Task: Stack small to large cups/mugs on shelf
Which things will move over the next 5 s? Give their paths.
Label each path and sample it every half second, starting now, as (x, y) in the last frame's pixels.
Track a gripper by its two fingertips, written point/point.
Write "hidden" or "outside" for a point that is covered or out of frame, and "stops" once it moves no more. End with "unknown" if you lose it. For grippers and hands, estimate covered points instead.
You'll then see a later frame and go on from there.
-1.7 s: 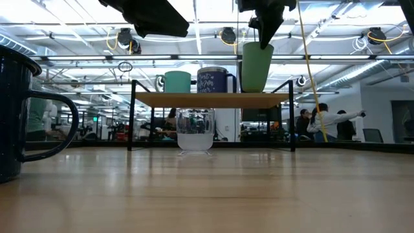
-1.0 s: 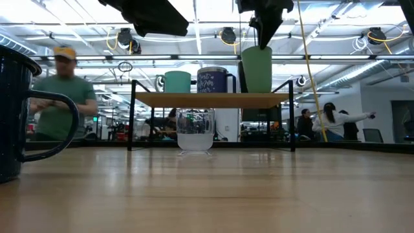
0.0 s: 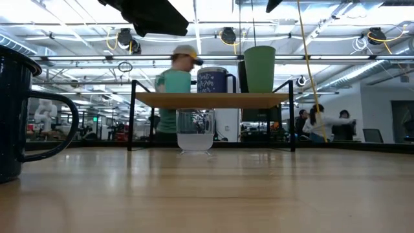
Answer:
dark blue enamel mug: (10, 113) (10, 113) (10, 113) (10, 113) (10, 113) (10, 113) (10, 113) (10, 113) (7, 113) (5, 113) (2, 113)
robot's left gripper: (187, 32)/(188, 25) (183, 35)/(183, 29) (146, 46)/(143, 38) (94, 39)/(84, 26) (35, 14)/outside (29, 48)/(9, 34) (44, 56)/(28, 48) (47, 52)/(32, 44) (48, 51)/(33, 44) (53, 48)/(39, 41) (54, 47)/(40, 40)
robot's right gripper: (268, 17)/(266, 18) outside outside (257, 15)/(250, 30) (208, 54)/(207, 66) (110, 64)/(118, 84) (57, 80)/(68, 97) (59, 107)/(66, 112) (54, 111)/(57, 114) (47, 103)/(57, 110) (30, 106)/(38, 110)

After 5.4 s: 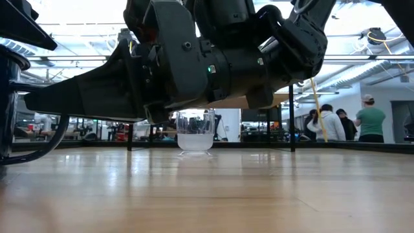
dark blue enamel mug: (1, 113) (18, 104) (109, 43) (177, 56) (184, 67) (187, 63) (188, 47) (195, 17) (203, 24) (207, 29) (206, 31)
robot's left gripper: (54, 47)/(40, 40) (61, 40)/(50, 33) (78, 20)/(70, 12) (88, 27)/(83, 21) (92, 29)/(88, 24) (92, 29)/(88, 24) (92, 29)/(88, 24) (95, 19)/(91, 14) outside outside outside
robot's right gripper: (33, 108)/(37, 110) (73, 92)/(75, 94) (162, 30)/(160, 35) (216, 49)/(215, 51) (220, 58)/(219, 57) (223, 60)/(222, 57) (219, 42)/(219, 41) (227, 11)/(228, 14) (236, 16)/(237, 19) (236, 22)/(237, 25) (234, 27)/(235, 29)

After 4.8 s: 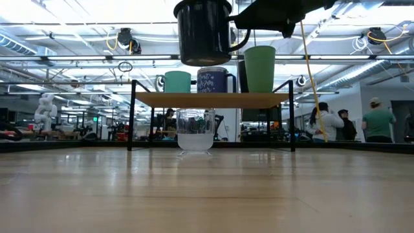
dark blue enamel mug: (206, 32) (206, 31) (207, 33) (214, 30) (222, 6) (225, 7) (221, 30) (215, 46) (210, 61) (208, 68) (210, 71)
robot's left gripper: outside (200, 14)/(194, 14) (199, 11)/(198, 11) (204, 3)/(203, 3) outside outside (220, 10)/(220, 10) (216, 37)/(216, 37) (210, 51)/(210, 51) (209, 52)/(210, 52) (216, 56)/(216, 56)
robot's right gripper: (234, 26)/(235, 29) (234, 26)/(235, 28) (233, 27)/(234, 30) (256, 16)/(257, 22) (290, 15)/(288, 23) (308, 30)/(301, 38) stops

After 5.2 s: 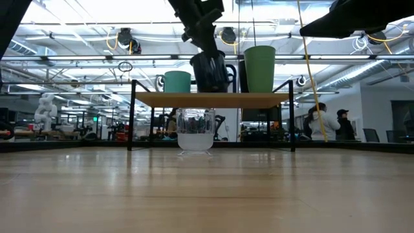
dark blue enamel mug: (211, 72) (213, 72) (218, 77) stops
robot's left gripper: (216, 56)/(217, 56) (218, 56)/(218, 56) (223, 63)/(223, 63) (225, 61)/(226, 61) (226, 48)/(227, 47) (212, 5)/(213, 4) outside (196, 28)/(196, 27) (185, 47)/(184, 47) (211, 48)/(212, 47) (190, 67)/(188, 67)
robot's right gripper: (308, 32)/(300, 37) (307, 30)/(299, 36) (307, 29)/(299, 35) (307, 29)/(299, 34) (307, 28)/(299, 34) (307, 27)/(299, 36) (309, 28)/(301, 40) (315, 48)/(307, 59) stops

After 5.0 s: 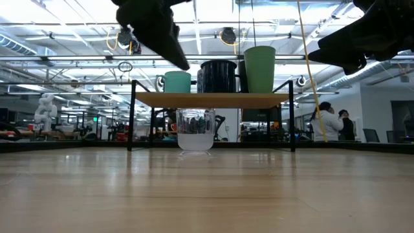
clear footed glass mug: (195, 131) (195, 131) (195, 131) (195, 131) (195, 131) (195, 131) (195, 131) (196, 122) (194, 90) (188, 45) (181, 8)
robot's left gripper: (190, 67)/(188, 67) (187, 69)/(182, 69) (193, 77)/(186, 77) (195, 86)/(190, 87) (197, 92)/(190, 92) (192, 104)/(185, 105) (194, 113)/(187, 115) (191, 112)/(191, 112) (191, 73)/(191, 73) (179, 17)/(178, 17) outside

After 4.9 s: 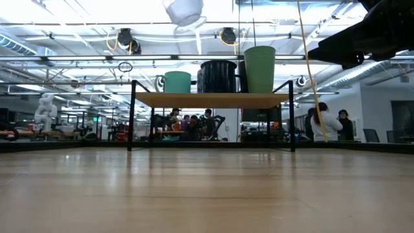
clear footed glass mug: (183, 8) (182, 6) (182, 6) (183, 5) (183, 11) (183, 20) (180, 22) (177, 24) (176, 51) (177, 63) (178, 72)
robot's left gripper: outside outside outside outside outside outside (174, 14)/(174, 14) (169, 9)/(169, 9) (166, 38)/(166, 38) (167, 48)/(167, 48) (167, 60)/(167, 60)
robot's right gripper: (316, 50)/(308, 59) (316, 50)/(308, 59) (316, 50)/(308, 59) (316, 50)/(308, 59) (316, 51)/(308, 59) (316, 47)/(307, 55) (315, 43)/(306, 52) (315, 43)/(306, 52) (315, 43)/(306, 52) (313, 42)/(305, 51) (309, 43)/(302, 52)

